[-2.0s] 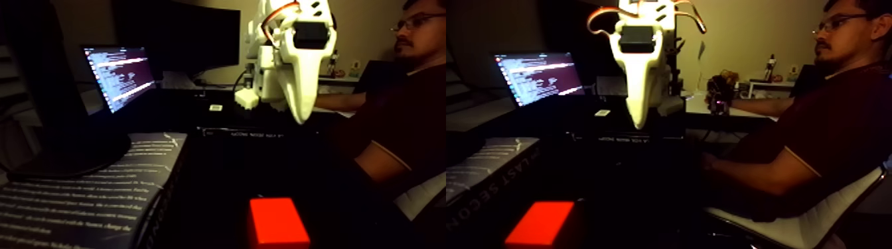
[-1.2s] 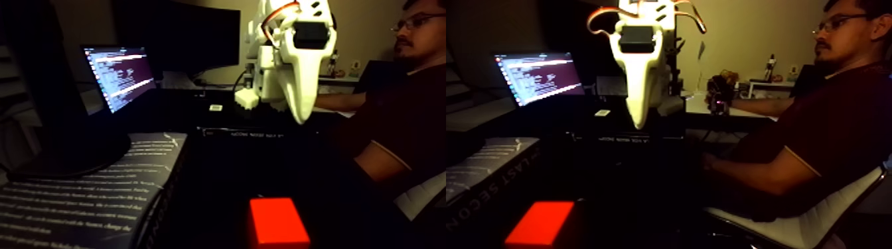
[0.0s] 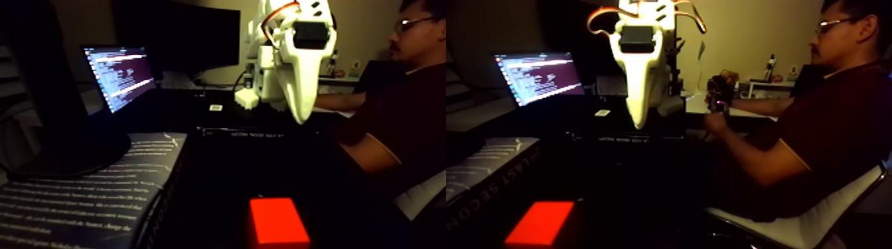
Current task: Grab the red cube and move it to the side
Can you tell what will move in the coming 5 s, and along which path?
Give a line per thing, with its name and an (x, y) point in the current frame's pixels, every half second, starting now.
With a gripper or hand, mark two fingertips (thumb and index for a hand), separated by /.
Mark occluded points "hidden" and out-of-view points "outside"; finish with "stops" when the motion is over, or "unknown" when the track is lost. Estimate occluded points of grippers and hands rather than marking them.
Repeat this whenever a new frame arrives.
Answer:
white robot gripper: (301, 124)/(297, 118) (301, 124)/(297, 118) (301, 127)/(295, 122) (325, 99)/(303, 104) (324, 108)/(297, 103) (313, 162)/(282, 129) (314, 212)/(278, 152) (311, 248)/(277, 174) (311, 248)/(274, 192) (299, 248)/(272, 197) (287, 248)/(271, 202)
person's left hand: (716, 113)/(707, 113) (722, 95)/(711, 95) (725, 90)/(715, 89) (724, 73)/(715, 72) (724, 64)/(714, 63) stops
person's right hand: (729, 103)/(721, 102) (723, 83)/(714, 81) (723, 82)/(714, 79) (721, 71)/(712, 69) (720, 66)/(711, 65) (720, 66)/(712, 64) (720, 66)/(712, 65) (719, 69)/(711, 67) stops

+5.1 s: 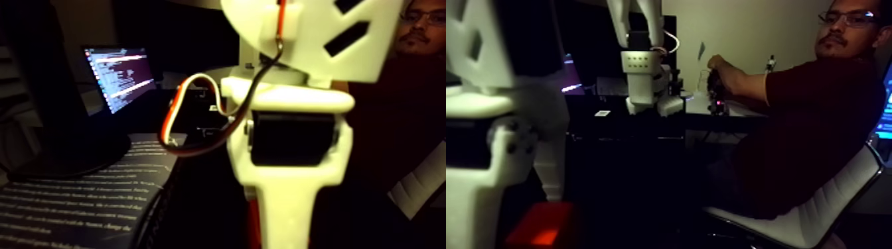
red cube: (279, 224) (279, 224) (278, 223) (275, 218) (276, 210) (273, 112) (223, 45) (176, 89) (149, 126) (132, 136) (138, 143)
white robot gripper: (284, 248)/(270, 203) (287, 248)/(273, 208) (289, 248)/(276, 211) (286, 248)/(276, 210) (286, 235)/(277, 199) (289, 131)/(273, 105) (224, 53)/(229, 42) (170, 102)/(183, 86) (136, 140)/(157, 121) (114, 150)/(142, 127) (114, 166)/(148, 134)

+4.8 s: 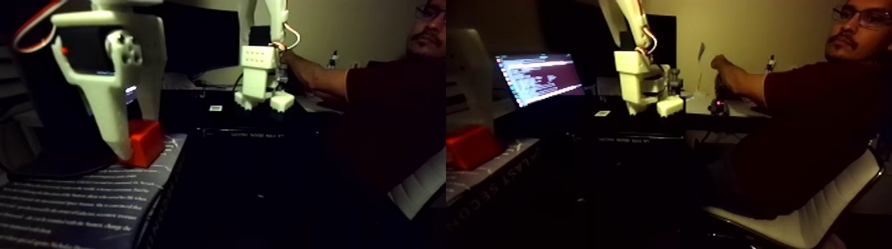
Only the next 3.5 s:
white robot gripper: (123, 160)/(146, 134) (101, 175)/(149, 134) (146, 151)/(187, 116) (235, 100)/(247, 86) (325, 50)/(308, 56) (315, 84)/(308, 82) (297, 108)/(294, 103) (284, 124)/(283, 117)
person's left hand: (722, 58)/(714, 57) (722, 58)/(714, 57) (723, 63)/(714, 61) (725, 70)/(715, 68) (726, 77)/(716, 75) (726, 87)/(717, 86) (725, 92)/(714, 92) (723, 95)/(712, 95)

